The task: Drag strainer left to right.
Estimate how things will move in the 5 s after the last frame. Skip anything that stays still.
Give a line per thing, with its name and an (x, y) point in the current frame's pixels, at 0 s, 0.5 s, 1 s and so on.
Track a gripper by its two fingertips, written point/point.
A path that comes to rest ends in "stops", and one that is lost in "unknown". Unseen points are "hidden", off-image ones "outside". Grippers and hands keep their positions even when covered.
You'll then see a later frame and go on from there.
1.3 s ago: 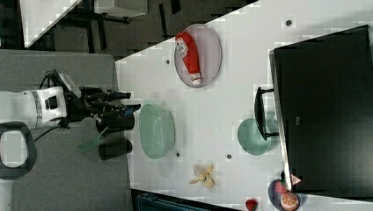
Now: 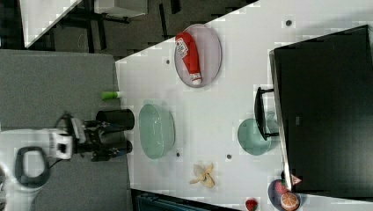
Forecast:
green oval strainer: (157, 131) (157, 131) (159, 130) (164, 128) (169, 126) (181, 125) (195, 123) (213, 119) (218, 119) (222, 119) (224, 119)
green cup: (256, 136) (256, 136) (256, 136) (256, 136) (256, 136) (256, 136) (256, 136) (256, 136) (259, 136) (263, 137) (264, 137)
black robot gripper: (125, 128)/(132, 150) (134, 129)/(139, 149) (146, 126)/(150, 146) (159, 120)/(164, 141) (172, 115)/(178, 138) (186, 114)/(192, 139) (202, 112)/(207, 139) (225, 107)/(228, 136) (217, 108)/(222, 135) (209, 110)/(215, 135) (191, 113)/(198, 138)

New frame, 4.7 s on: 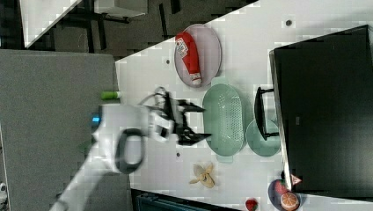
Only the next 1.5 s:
black robot gripper: (205, 110)/(212, 135) (180, 116)/(188, 141) (154, 122)/(164, 147) (129, 128)/(141, 153)

